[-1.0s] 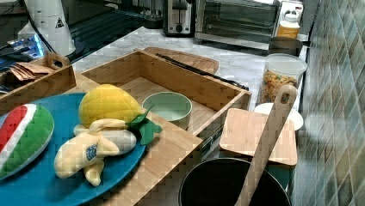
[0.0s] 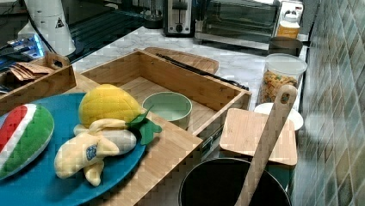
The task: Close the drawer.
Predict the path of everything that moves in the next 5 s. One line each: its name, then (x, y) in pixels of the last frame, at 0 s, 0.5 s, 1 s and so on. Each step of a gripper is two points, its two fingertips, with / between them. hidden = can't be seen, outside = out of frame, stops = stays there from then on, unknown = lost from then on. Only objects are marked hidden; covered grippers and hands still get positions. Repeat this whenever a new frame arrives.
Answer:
wooden drawer with black handle: (168, 96) (168, 96) (168, 96) (168, 96) (168, 96) (167, 96) (165, 97) (163, 99) (157, 103) (150, 109) (145, 113)
light green bowl: (167, 110) (167, 110) (167, 110) (167, 110) (167, 110) (167, 111) (164, 113) (161, 115) (150, 122) hidden hidden
black robot gripper: outside outside (213, 56)/(217, 56) (211, 60)/(215, 61) (206, 67)/(210, 68) (202, 73)/(205, 74) (197, 74)/(201, 75) (192, 75)/(196, 77) (185, 81)/(189, 83) (170, 95)/(175, 96) (160, 104)/(164, 105)

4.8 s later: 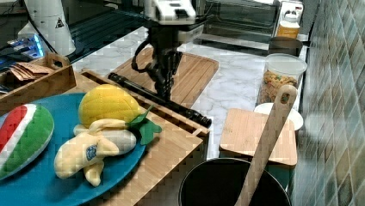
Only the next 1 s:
black robot gripper: (161, 102)/(166, 104) (157, 106)/(162, 108) (153, 110)/(158, 112)

